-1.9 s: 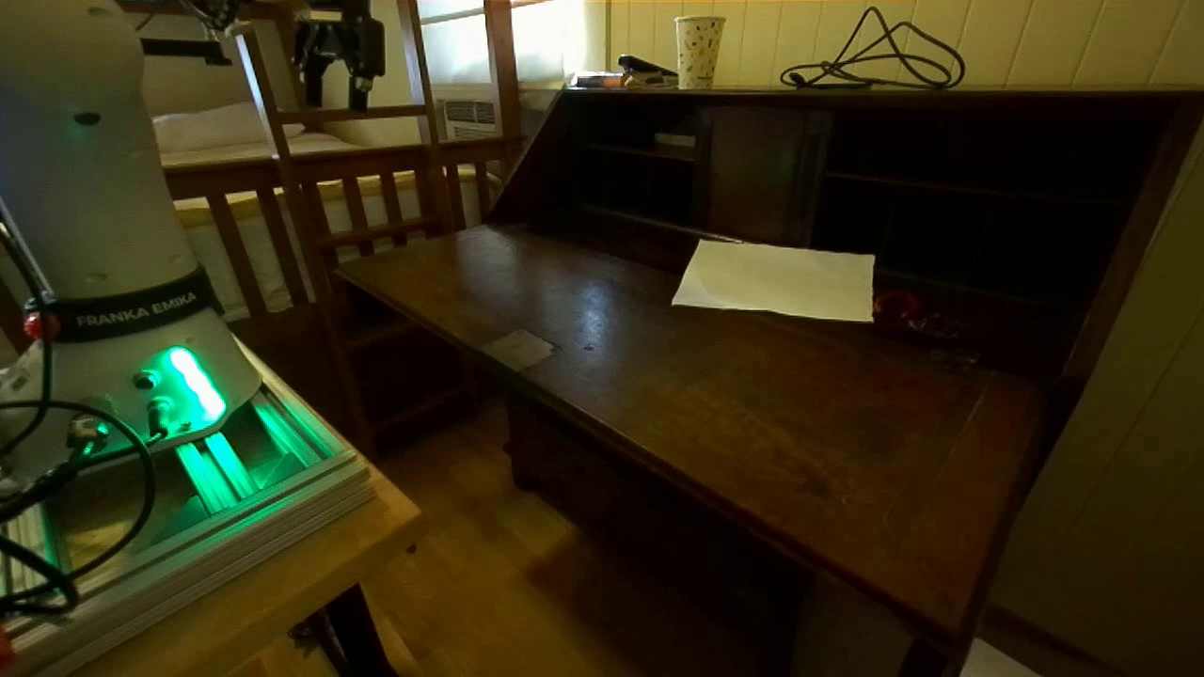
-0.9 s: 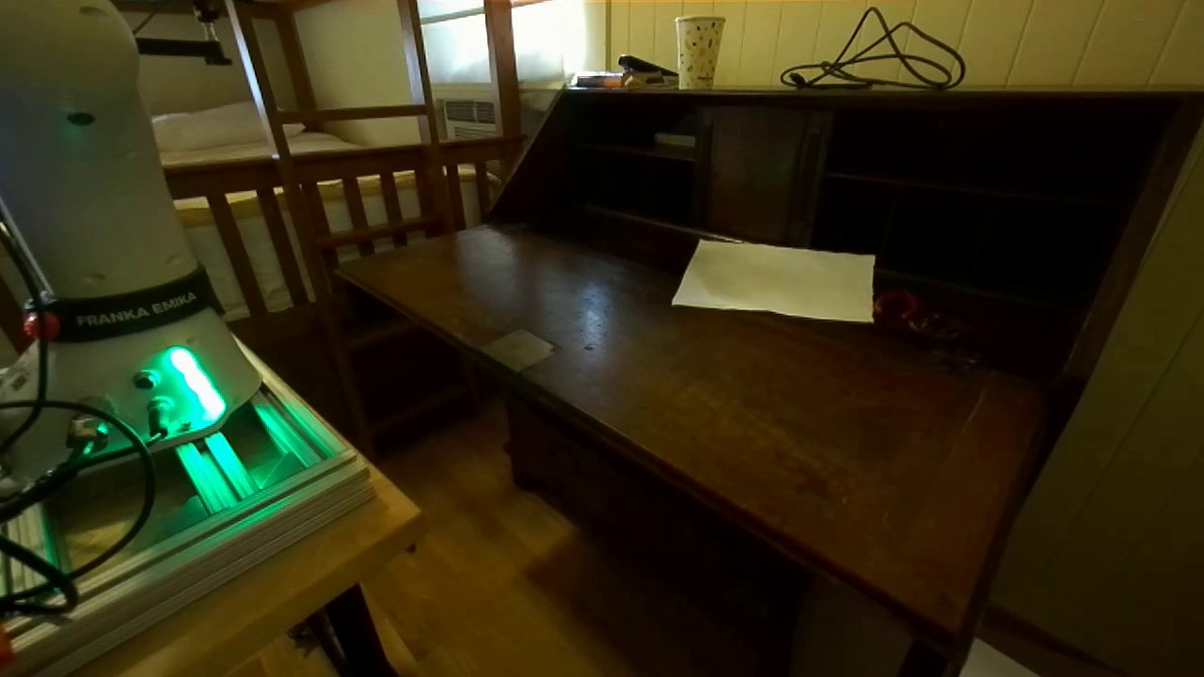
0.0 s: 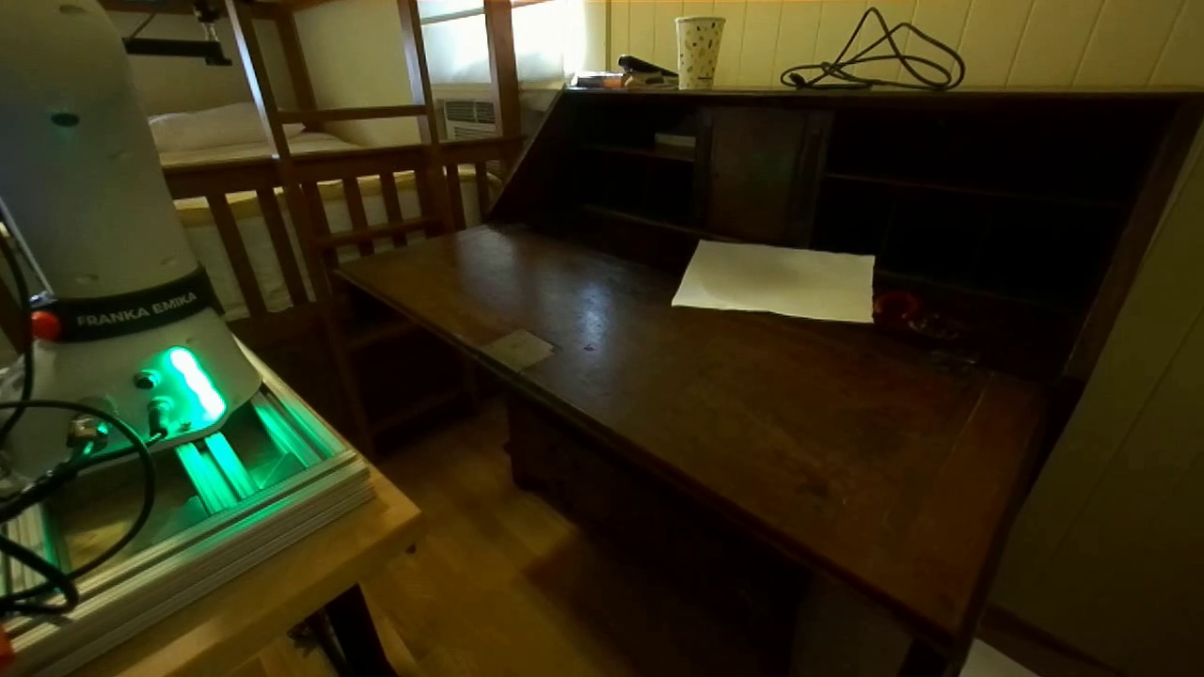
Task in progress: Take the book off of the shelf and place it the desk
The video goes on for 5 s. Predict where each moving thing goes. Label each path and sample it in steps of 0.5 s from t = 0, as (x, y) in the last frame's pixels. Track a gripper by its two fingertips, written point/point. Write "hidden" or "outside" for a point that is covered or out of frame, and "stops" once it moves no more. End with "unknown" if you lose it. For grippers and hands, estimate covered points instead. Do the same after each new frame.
gripper: outside outside outside outside outside (621, 9)/(597, 15) (626, 19)/(602, 23) (633, 36)/(609, 38) (636, 51)/(612, 53) stops

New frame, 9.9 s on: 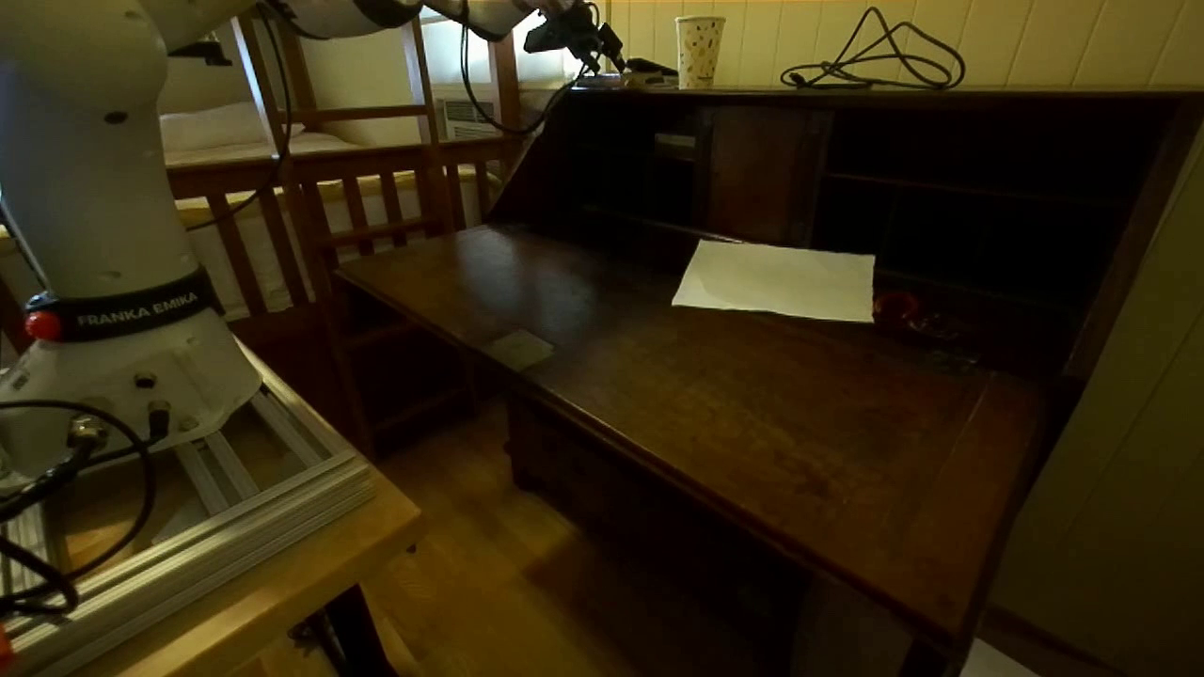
gripper: (623, 66)/(600, 69) (624, 67)/(602, 74) (614, 64)/(592, 78) (607, 60)/(586, 72) (589, 27)/(564, 39) (572, 26)/(543, 48) (570, 27)/(545, 60) (566, 36)/(541, 68) (565, 55)/(544, 90) (571, 50)/(555, 88) (567, 56)/(553, 95)

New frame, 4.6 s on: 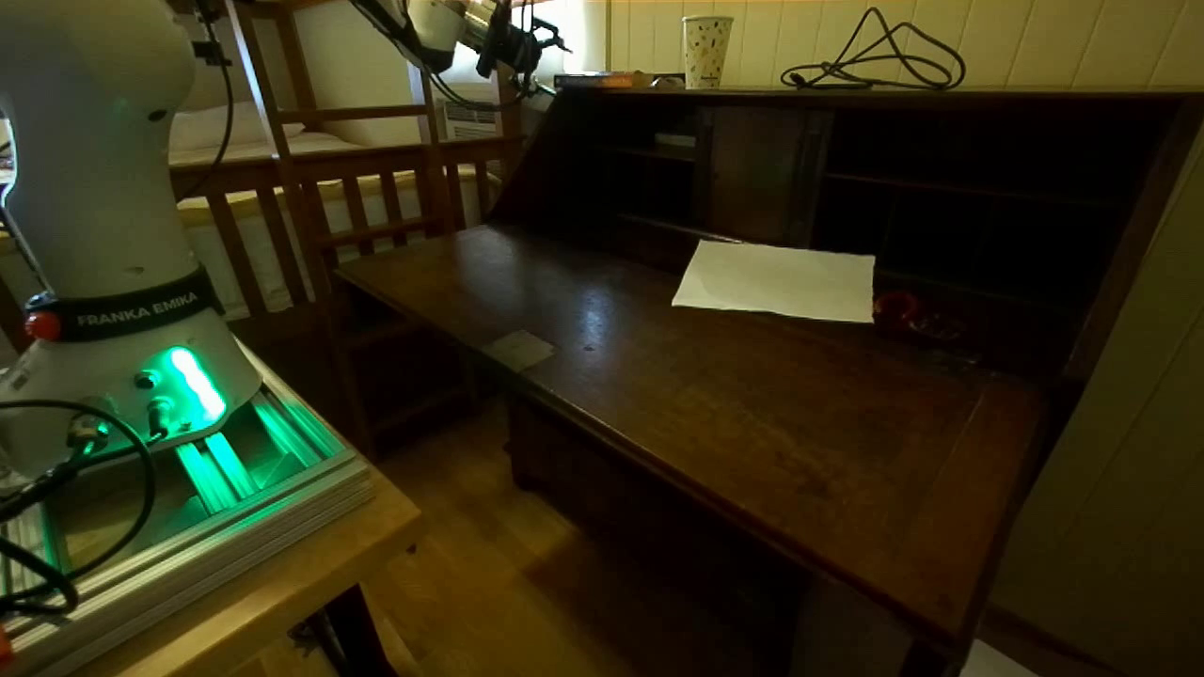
gripper: (572, 51)/(556, 90) (566, 54)/(553, 94) (561, 47)/(551, 89) (574, 41)/(566, 85) (571, 52)/(564, 96) (570, 42)/(562, 87) (573, 51)/(567, 79) (572, 67)/(570, 75) (558, 74)/(558, 75) (554, 31)/(545, 50) (609, 25)/(584, 56)

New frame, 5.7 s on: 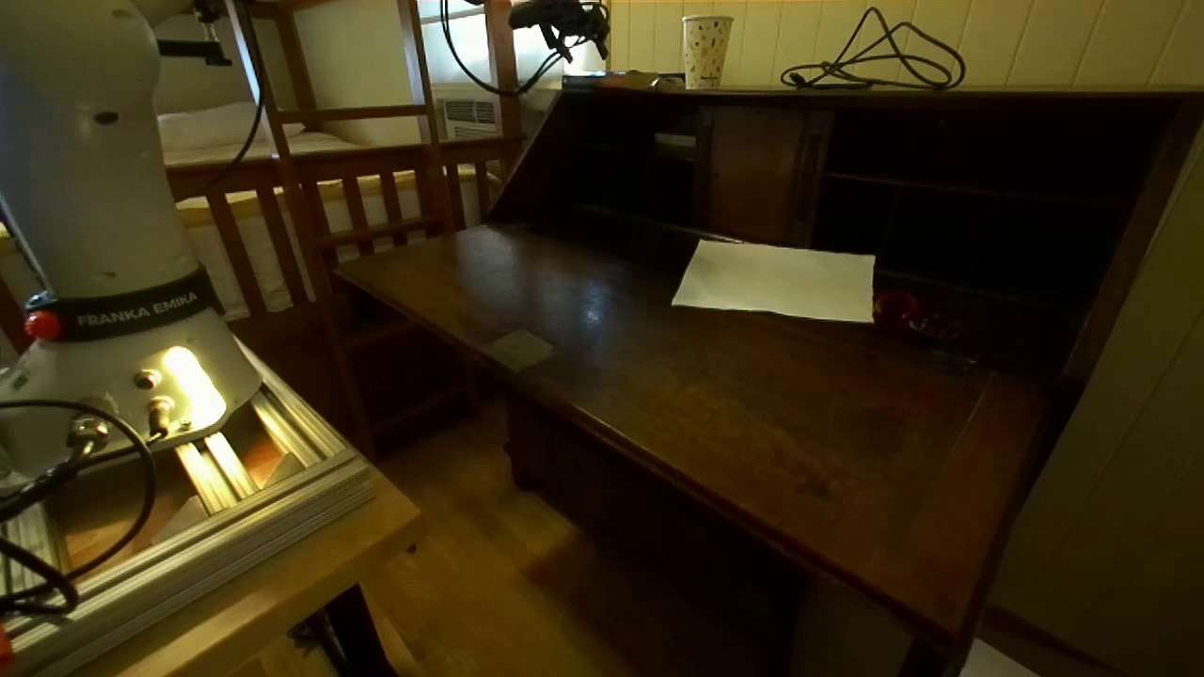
gripper: (605, 55)/(574, 60) (604, 45)/(574, 43) (616, 55)/(589, 52) (614, 71)/(587, 72) (611, 70)/(585, 72) (605, 48)/(577, 56) outside/(568, 19) outside/(565, 12) outside/(557, 33) outside/(557, 37) (592, 14)/(568, 57)

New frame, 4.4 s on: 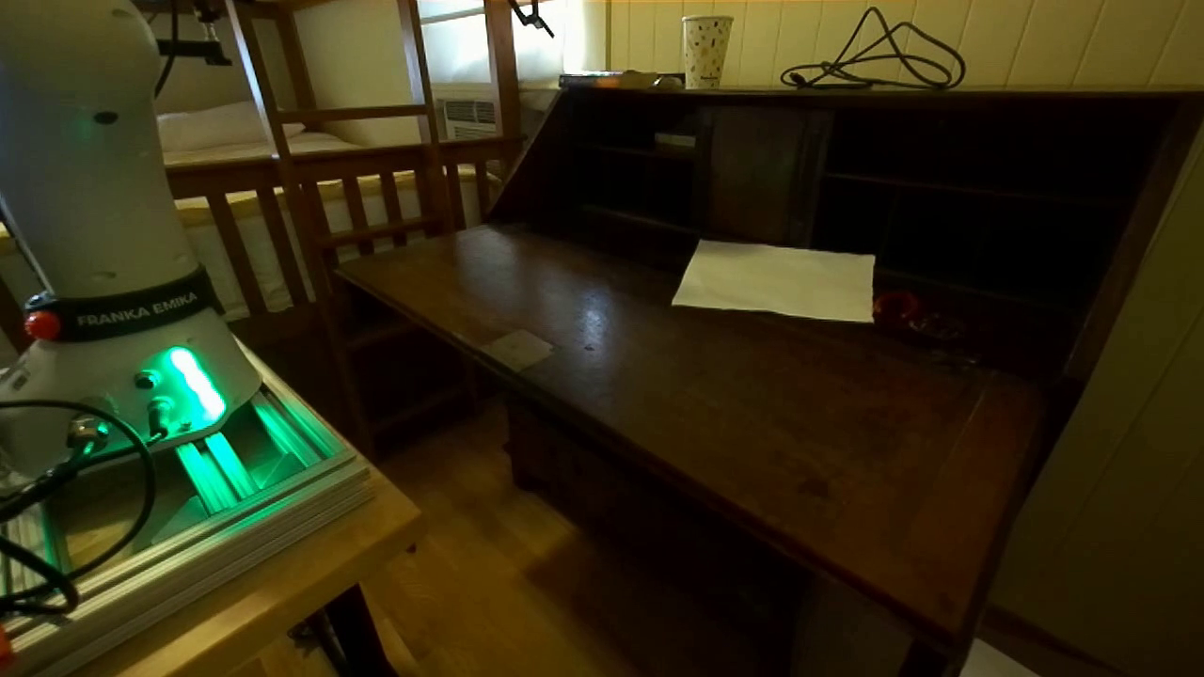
gripper: outside/(557, 34) (590, 13)/(563, 54) (585, 6)/(573, 54) (575, 40)/(568, 90) (574, 53)/(567, 102) (580, 43)/(573, 93) (580, 45)/(573, 94) (587, 45)/(581, 93) (592, 50)/(586, 93) (596, 67)/(592, 89) (597, 71)/(594, 86)

